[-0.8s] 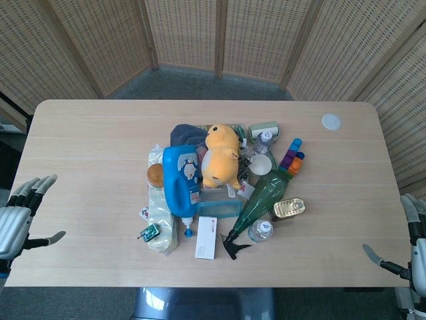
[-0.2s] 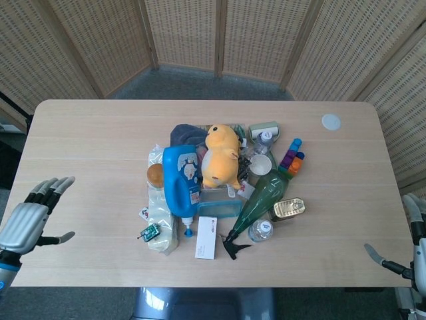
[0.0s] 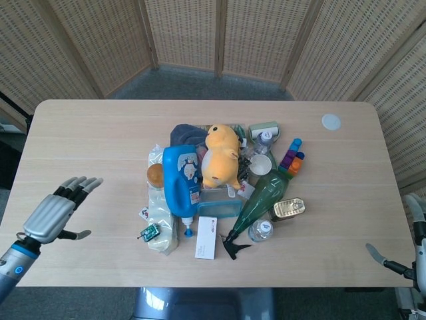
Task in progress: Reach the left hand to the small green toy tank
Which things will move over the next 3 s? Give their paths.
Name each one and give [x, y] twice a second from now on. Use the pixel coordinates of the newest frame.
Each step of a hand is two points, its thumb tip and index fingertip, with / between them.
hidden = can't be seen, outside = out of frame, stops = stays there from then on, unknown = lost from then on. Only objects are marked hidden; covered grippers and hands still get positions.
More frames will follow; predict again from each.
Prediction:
small green toy tank: [150, 233] [150, 233] [150, 233] [150, 232] [150, 231] [147, 225] [130, 202]
left robot hand: [90, 232]/[102, 180] [113, 244]/[135, 207] [128, 245]/[145, 213] [140, 245]/[155, 217] [146, 242]/[159, 216] [144, 237]/[156, 211] [128, 214]/[138, 189]
right robot hand: [367, 245]/[407, 196] [374, 244]/[419, 196] [378, 244]/[423, 196] stops

